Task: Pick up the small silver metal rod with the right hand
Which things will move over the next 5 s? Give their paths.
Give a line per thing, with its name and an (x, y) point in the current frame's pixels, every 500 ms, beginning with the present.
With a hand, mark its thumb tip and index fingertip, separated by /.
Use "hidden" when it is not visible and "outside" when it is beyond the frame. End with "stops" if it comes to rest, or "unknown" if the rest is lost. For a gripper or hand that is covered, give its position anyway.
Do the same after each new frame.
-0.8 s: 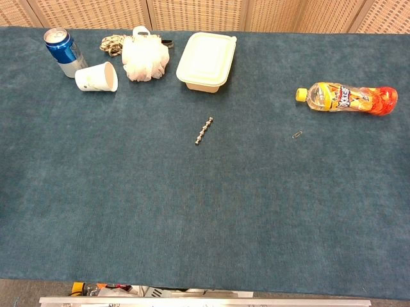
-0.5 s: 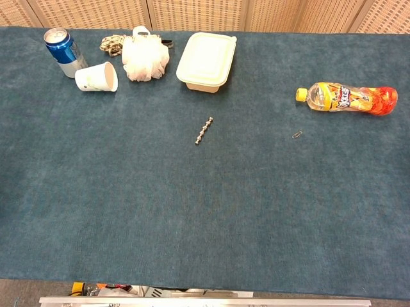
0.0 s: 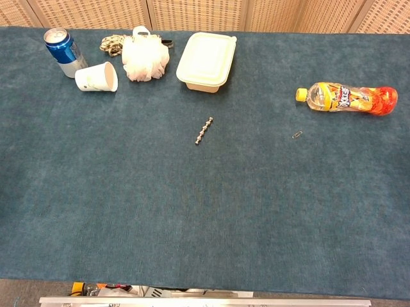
small silver metal rod: (204, 130) (204, 130) (204, 130) (204, 130) (204, 130) (204, 130) (204, 130) (204, 130) (204, 132) (206, 127) (243, 111)
right robot hand: outside (366, 132)/(341, 94) (300, 134)/(284, 118) (248, 139)/(231, 128) (223, 141)/(209, 132) (206, 142)/(194, 135) (202, 142)/(192, 136) (202, 142)/(193, 137) (202, 143)/(196, 138) (204, 137)/(199, 132) (243, 117)/(240, 111)

